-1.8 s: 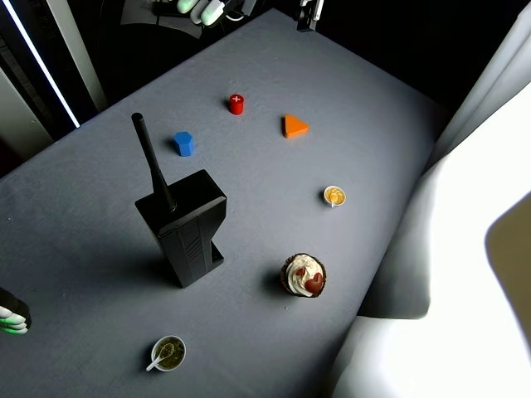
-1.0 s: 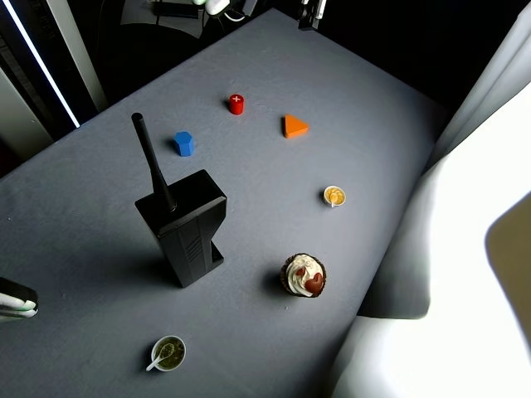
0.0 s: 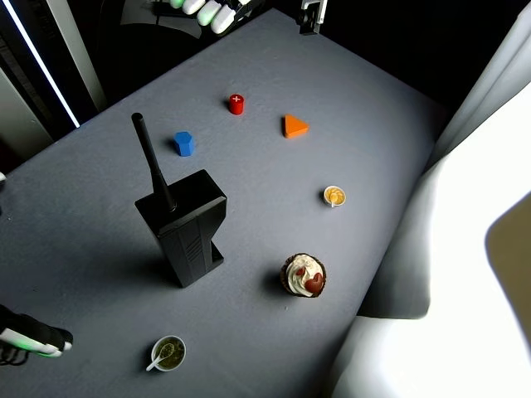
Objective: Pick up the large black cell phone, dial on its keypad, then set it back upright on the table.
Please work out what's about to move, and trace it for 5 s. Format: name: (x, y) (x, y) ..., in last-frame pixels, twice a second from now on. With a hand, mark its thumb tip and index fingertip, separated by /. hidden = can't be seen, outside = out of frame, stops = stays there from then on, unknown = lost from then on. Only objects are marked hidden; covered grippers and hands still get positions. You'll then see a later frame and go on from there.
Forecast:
large black cell phone: (183, 221) (183, 221) (183, 221) (183, 221) (184, 221) (186, 220) (179, 209) (152, 161) (125, 112) (113, 87) (109, 77)
left robot hand: (4, 179)/(61, 348) (84, 196)/(128, 331) (121, 191)/(170, 322) (155, 185)/(208, 312) (173, 182)/(225, 283) (183, 186)/(236, 240) (176, 169)/(225, 210) (137, 119)/(207, 147) (98, 68)/(189, 85) (80, 41)/(180, 50) (75, 29)/(178, 34)
right robot hand: (217, 0)/(175, 5) (232, 0)/(197, 0) (230, 0)/(194, 0) (229, 0)/(191, 0) (227, 0)/(188, 1) (224, 0)/(183, 1) (216, 1)/(173, 4) (207, 5)/(177, 23) (198, 8)/(180, 41) (201, 18)/(190, 62) (212, 32)/(205, 86)

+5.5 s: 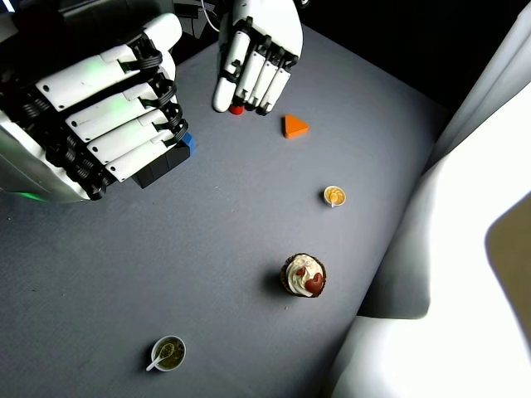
large black cell phone: (106, 66) (105, 69) (105, 69) (106, 69) (108, 70) (105, 69) (104, 68) (105, 75) (106, 110) (108, 172) (120, 199)
left robot hand: (71, 17)/(175, 18) (69, 19)/(175, 18) (70, 19)/(175, 17) (72, 17)/(177, 16) (73, 18)/(179, 17) (72, 17)/(178, 15) (71, 15)/(176, 12) (71, 23)/(177, 24) (69, 58)/(174, 69) (70, 126)/(171, 152) (81, 162)/(173, 189)
right robot hand: (223, 46)/(219, 109) (199, 38)/(184, 90) (196, 36)/(180, 87) (215, 39)/(207, 98) (205, 37)/(193, 93) (188, 36)/(167, 88) (186, 17)/(161, 54) (190, 0)/(163, 16) (205, 7)/(183, 39) (222, 21)/(210, 99) (212, 25)/(237, 100)

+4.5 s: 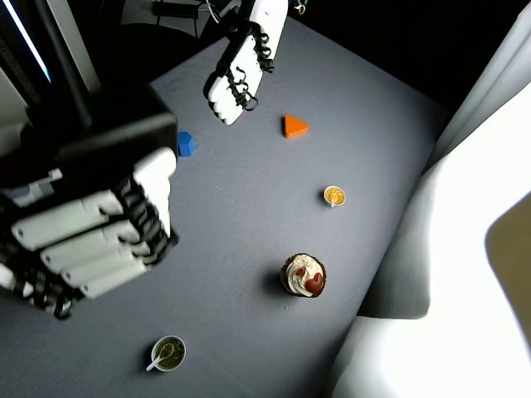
large black cell phone: (108, 172) (120, 199) (133, 219) (143, 234) (149, 241) (152, 241) (153, 242) (153, 243) (153, 245) stops
left robot hand: (70, 126)/(171, 152) (81, 162)/(173, 189) (104, 182)/(184, 212) (126, 198)/(192, 232) (139, 204)/(197, 240) (148, 203)/(199, 240) (150, 204)/(200, 241) (150, 205)/(201, 247) (149, 206)/(203, 261) (147, 207)/(206, 274) (128, 198)/(197, 313)
right robot hand: (222, 21)/(210, 99) (212, 25)/(237, 100) (207, 25)/(222, 95) (207, 25)/(212, 94) (207, 24)/(208, 92) (207, 23)/(207, 91) (207, 23)/(203, 89) (207, 23)/(200, 88) (207, 23)/(197, 87) stops

